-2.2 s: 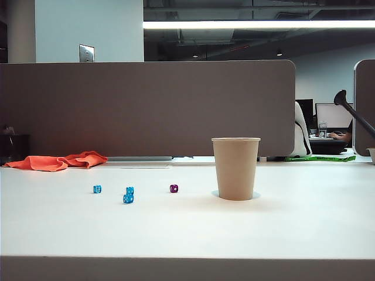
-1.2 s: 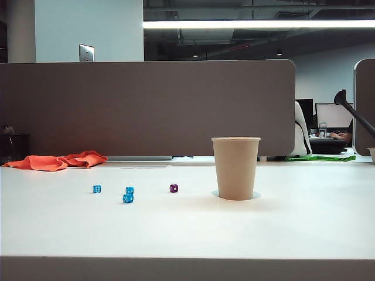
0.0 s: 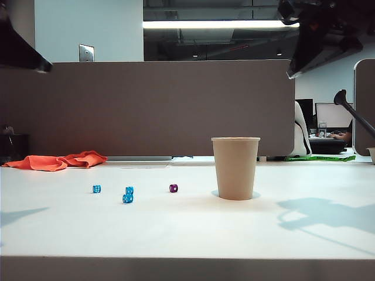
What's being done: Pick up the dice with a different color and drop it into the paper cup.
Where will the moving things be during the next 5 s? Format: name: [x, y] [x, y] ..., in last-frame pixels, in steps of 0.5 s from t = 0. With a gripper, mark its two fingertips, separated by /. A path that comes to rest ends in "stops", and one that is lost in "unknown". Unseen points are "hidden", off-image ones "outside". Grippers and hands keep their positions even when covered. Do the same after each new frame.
robot's left gripper: [51, 67]/[51, 67] [84, 61]/[84, 61] [84, 61]/[84, 61] [77, 65]/[77, 65] [70, 81]/[70, 81] [65, 84]/[65, 84] stops
robot's right gripper: [291, 71]/[292, 71] [281, 62]/[282, 62] [267, 49]/[268, 49] [199, 69]/[200, 69] [176, 102]/[177, 102] [168, 129]/[170, 129] [154, 141]/[164, 141] [152, 160]/[170, 159] [153, 161]/[170, 160] [157, 170]/[173, 168] [161, 168]/[177, 166]

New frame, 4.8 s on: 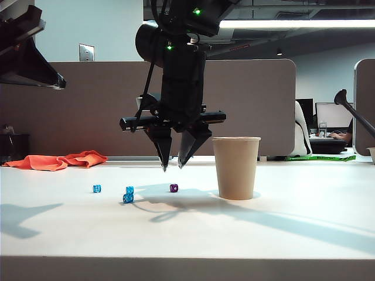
robot's right gripper: [162, 169]/[178, 166] [160, 169]/[176, 167] [160, 183]/[176, 180] [164, 180]/[180, 178] [160, 180]/[176, 178] [163, 183]/[179, 182] [160, 187]/[176, 185] [161, 187]/[177, 186] [163, 189]/[179, 188] [164, 189]/[177, 188] [166, 189]/[175, 188]

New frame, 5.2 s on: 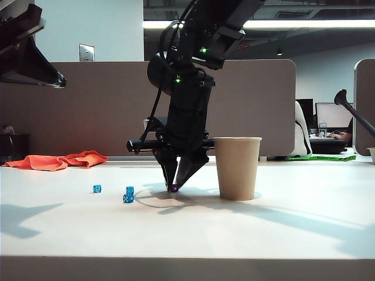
purple die: [174, 188] [174, 188] [174, 188] [174, 188] [175, 188] [176, 188] [175, 188] [174, 188] [173, 188] [170, 166] [181, 132]
robot's right gripper: [166, 189]/[175, 188] [166, 189]/[175, 188] [160, 172]/[168, 171] [164, 166]/[172, 165] [162, 168]/[175, 167] [166, 186]/[179, 185] [164, 189]/[177, 187] [166, 189]/[174, 188] [167, 189]/[173, 188] [164, 169]/[170, 169] [178, 123]/[184, 123]

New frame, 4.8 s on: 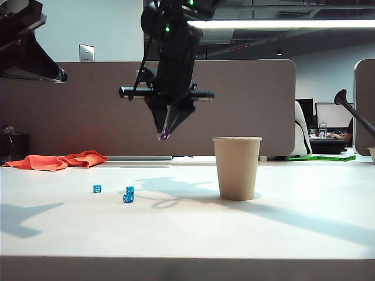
purple die: [164, 136] [199, 127] [220, 127] [229, 131] [223, 133] hidden hidden hidden hidden hidden hidden
robot's left gripper: [66, 77]/[66, 77] [66, 78]/[66, 78] [66, 77]/[66, 77] [66, 78]/[66, 78] [66, 77]/[66, 77] [66, 76]/[66, 76] [66, 76]/[66, 76] [66, 75]/[66, 75] [67, 65]/[67, 65] [67, 63]/[67, 63] [68, 57]/[68, 57]
robot's right gripper: [157, 136]/[164, 136] [195, 126]/[201, 125] [219, 129]/[225, 127] [224, 133]/[230, 131] [218, 135]/[224, 133] [212, 136]/[230, 132] [215, 135]/[230, 131] [214, 90]/[215, 90] [226, 2]/[227, 2] outside outside

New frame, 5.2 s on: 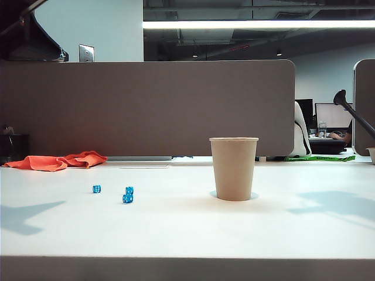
robot's left gripper: [68, 57]/[68, 57] [67, 57]/[67, 57] [65, 57]/[65, 57] [62, 59]/[62, 59] [61, 58]/[61, 58] [61, 58]/[62, 58] [62, 58]/[62, 58] [62, 58]/[62, 58] [60, 58]/[60, 58] [53, 58]/[53, 58] [27, 32]/[27, 32]

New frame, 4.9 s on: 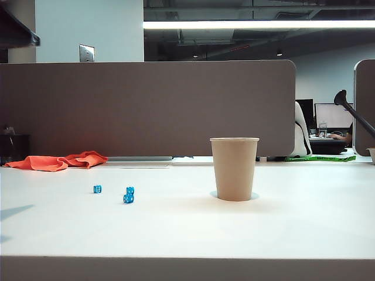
robot's left gripper: [38, 40]/[38, 40] outside outside outside outside outside outside stops

